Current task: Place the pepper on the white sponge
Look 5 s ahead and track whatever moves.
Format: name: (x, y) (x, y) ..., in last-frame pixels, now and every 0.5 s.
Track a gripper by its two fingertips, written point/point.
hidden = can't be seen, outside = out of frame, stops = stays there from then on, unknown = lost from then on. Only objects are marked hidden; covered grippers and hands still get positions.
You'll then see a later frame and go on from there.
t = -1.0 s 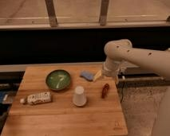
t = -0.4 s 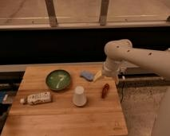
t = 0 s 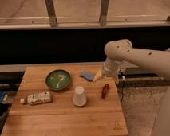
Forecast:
red pepper: (105, 91) (105, 91) (105, 91) (105, 91) (105, 91) (105, 91) (105, 91) (105, 90) (105, 90) (101, 86) (95, 81)
robot's right gripper: (95, 83)/(114, 83) (95, 83)/(114, 83) (95, 83)/(114, 83) (93, 83)/(112, 82) (94, 87)/(112, 87) (94, 91)/(110, 92) (92, 93)/(108, 94) (96, 94)/(105, 94) (101, 93)/(104, 93) (99, 89)/(102, 89) (91, 84)/(94, 84)

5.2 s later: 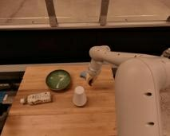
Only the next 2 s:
red pepper: (92, 79) (87, 77) (89, 75) stops
robot's right gripper: (88, 83)/(91, 82) (84, 81)/(87, 80) (86, 77)/(89, 77) stops

